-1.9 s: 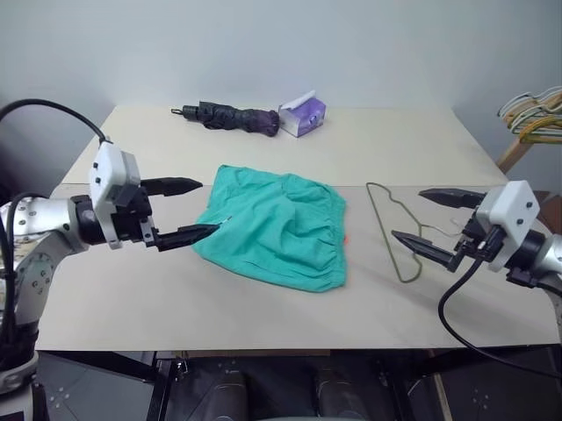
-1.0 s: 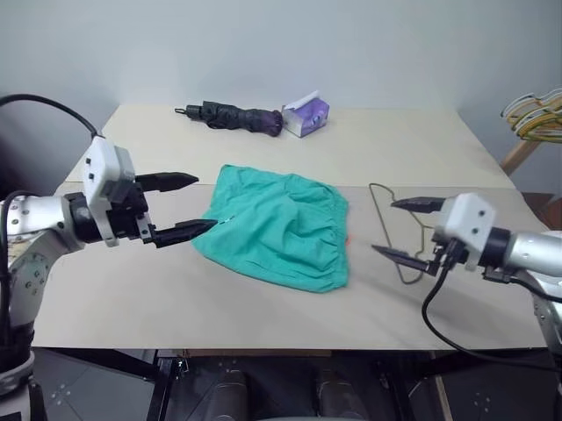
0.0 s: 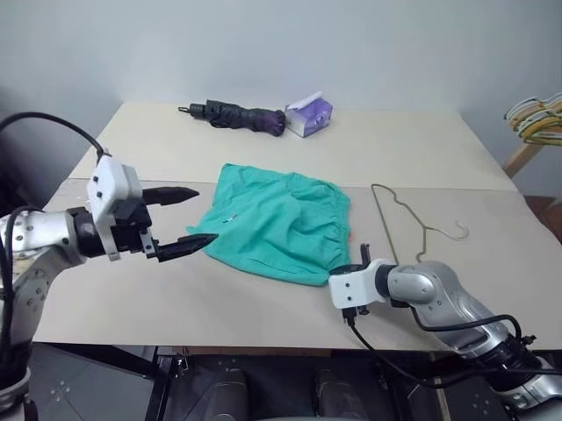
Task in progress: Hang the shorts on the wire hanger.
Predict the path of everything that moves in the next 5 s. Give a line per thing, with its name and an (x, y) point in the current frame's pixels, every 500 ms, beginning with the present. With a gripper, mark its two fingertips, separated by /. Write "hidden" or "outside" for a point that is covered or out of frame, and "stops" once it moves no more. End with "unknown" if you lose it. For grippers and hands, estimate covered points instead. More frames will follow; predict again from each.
teal shorts: (279, 225) (281, 221) (281, 220) (280, 220) (268, 239) (272, 165) (297, 68) (280, 158) (261, 225) (258, 255) (256, 273)
green wire hanger: (411, 231) (415, 231) (415, 231) (410, 232) (400, 229) (404, 229) (408, 230) (385, 222) (386, 225) (392, 228) (392, 228)
left gripper: (200, 193)/(219, 235) (181, 229)/(190, 269) (208, 222)/(204, 252) (221, 225)/(218, 235) (191, 270)/(189, 277) (202, 131)/(201, 136) (192, 20)/(192, 25) (221, 158)/(220, 162) (204, 273)/(202, 280) (201, 320)/(191, 339) (202, 227)/(201, 275)
right gripper: (329, 272)/(334, 291) (337, 263)/(339, 271) (335, 261)/(338, 266) (334, 260)/(336, 265) (344, 269)/(345, 276) (352, 125)/(352, 131) (380, 33)/(380, 38) (346, 160)/(346, 166) (333, 243)/(334, 249) (338, 277)/(339, 294) (388, 239)/(373, 271)

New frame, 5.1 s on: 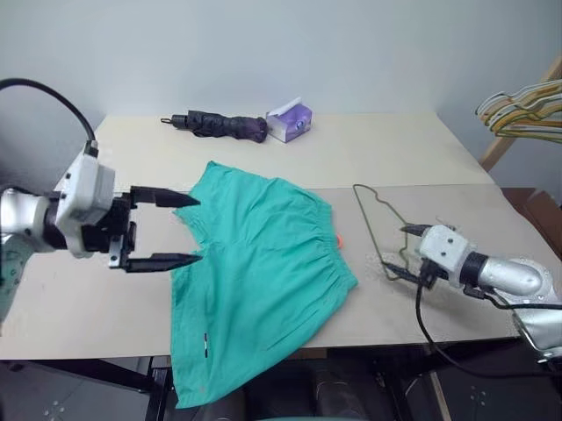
teal shorts: (255, 276) (252, 278) (250, 279) (241, 286) (233, 288) (231, 288) (230, 287) (243, 283) (257, 280) (262, 278) (284, 270)
green wire hanger: (392, 228) (390, 225) (385, 212) (339, 172) (323, 166) (318, 163) (308, 168) (310, 187) (311, 192) (312, 195) (322, 203)
left gripper: (201, 203)/(203, 257) (248, 198)/(256, 246) (259, 173)/(270, 216) (260, 149)/(275, 182) (263, 194)/(272, 219) (265, 209)/(267, 213) (255, 213)/(257, 217) (251, 220)/(252, 224) (251, 221)/(252, 226) (243, 218)/(246, 228) (215, 191)/(227, 233)
right gripper: (400, 229)/(381, 263) (400, 248)/(394, 264) (401, 242)/(400, 246) (389, 176)/(390, 180) (375, 162)/(375, 166) (371, 158)/(371, 167) (365, 160)/(361, 192) (364, 176)/(361, 212) (354, 204)/(353, 220) (355, 220)/(354, 225) (368, 245)/(368, 251)

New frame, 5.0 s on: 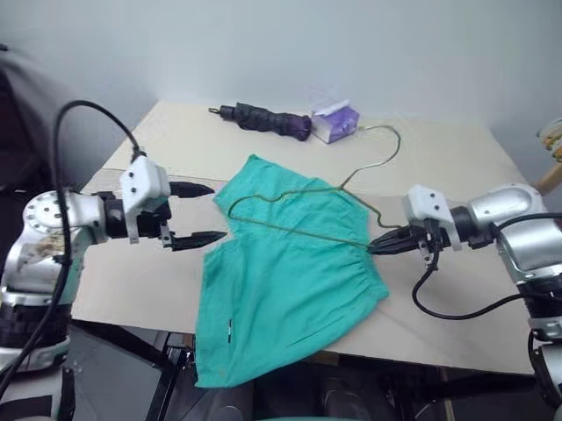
teal shorts: (284, 270) (322, 275) (369, 285) (369, 281) (342, 269) (297, 266) (272, 267) stops
green wire hanger: (322, 203) (356, 193) (373, 200) (379, 195) (417, 193) (456, 237) (442, 249) (433, 246) (416, 242) (413, 242) (382, 230)
left gripper: (215, 191)/(227, 233) (173, 154)/(199, 197) (191, 168)/(212, 219) (208, 172)/(225, 222) (227, 176)/(240, 225) (240, 169)/(248, 217) (246, 171)/(251, 220) (248, 176)/(252, 225) (249, 179)/(253, 226) stops
right gripper: (368, 245)/(368, 251) (382, 244)/(381, 248) (392, 253)/(391, 257) (392, 246)/(391, 249) (423, 252)/(422, 255) (464, 294)/(463, 298) (455, 310)/(455, 313) (443, 305)/(443, 309) (426, 296)/(426, 300) (426, 299)/(426, 303) (402, 282)/(402, 285)

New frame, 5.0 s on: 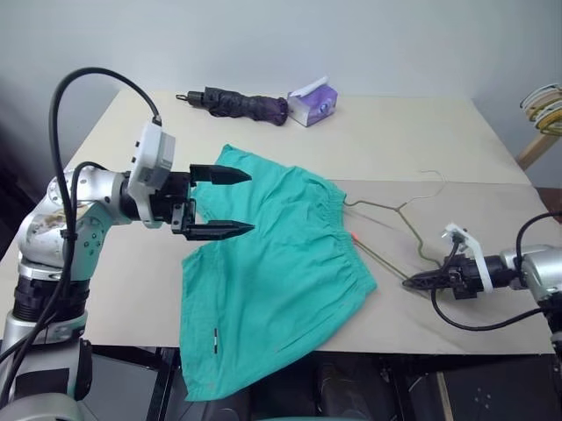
teal shorts: (269, 268) (267, 268) (267, 268) (265, 269) (258, 270) (252, 272) (248, 275) (245, 278) (241, 280) stops
green wire hanger: (382, 230) (367, 225) (359, 224) (352, 223) (336, 209) (319, 196) (309, 194) (305, 192) (296, 185) (296, 180) (296, 179)
left gripper: (252, 178)/(256, 227) (251, 178)/(255, 227) (251, 177)/(254, 226) (249, 173)/(251, 222) (244, 165)/(243, 214) (240, 157)/(235, 205) (246, 183)/(241, 216) (247, 202)/(248, 215) (241, 211)/(244, 215) stops
right gripper: (402, 282)/(402, 285) (388, 275)/(388, 278) (381, 273)/(381, 276) (380, 271)/(381, 275) (373, 250)/(373, 254) (367, 229)/(366, 233) (359, 221)/(358, 229) (356, 214)/(354, 229) (395, 219)/(380, 246) (343, 260)/(327, 277) (319, 263)/(318, 269)

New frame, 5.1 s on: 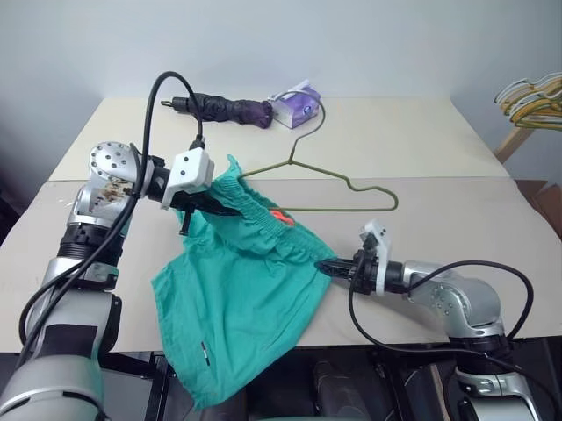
teal shorts: (239, 281) (249, 281) (261, 281) (261, 282) (263, 282) (289, 267) (303, 265) (313, 262) (358, 255) (425, 235) (482, 218)
green wire hanger: (296, 179) (282, 187) (268, 197) (262, 208) (266, 218) (285, 195) (301, 185) (321, 180) (382, 182) hidden hidden
left gripper: (240, 210)/(242, 214) (226, 214)/(228, 218) (209, 220)/(212, 224) (202, 229)/(204, 233) (205, 232)/(207, 235) (232, 223)/(235, 226) (247, 216)/(250, 221) (240, 186)/(251, 201) (224, 101)/(248, 138) (255, 83)/(278, 119) (288, 67)/(308, 103)
right gripper: (314, 263)/(316, 268) (329, 248)/(330, 252) (342, 232)/(343, 236) (340, 235)/(341, 239) (346, 232)/(345, 236) (366, 184)/(352, 213) (351, 189)/(340, 208) (362, 207)/(358, 211) (423, 222)/(420, 225) (487, 198)/(485, 202) (538, 179)/(537, 183)

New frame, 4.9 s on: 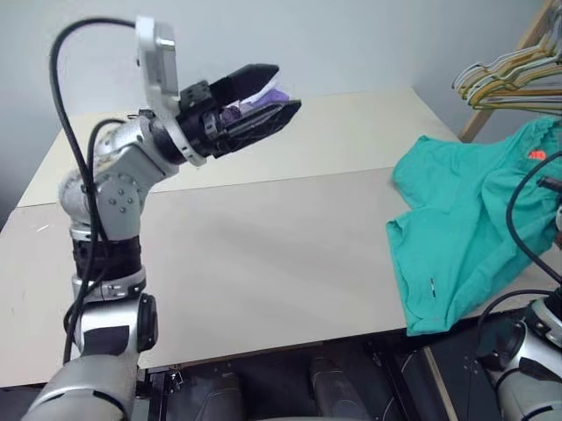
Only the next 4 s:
teal shorts: (479, 219) (496, 215) (509, 219) (509, 233) (508, 240) (504, 243) (502, 244) (496, 250) (496, 294)
left gripper: (279, 68)/(302, 103) (321, 63)/(333, 102) (322, 51)/(336, 89) (322, 47)/(337, 86) (318, 43)/(336, 81) (313, 40)/(332, 77) (309, 43)/(328, 80) (259, 100)/(276, 143) (212, 177)/(231, 219)
right gripper: (538, 179)/(537, 183) outside outside outside outside outside outside (472, 77)/(423, 105) (359, 144)/(342, 184)

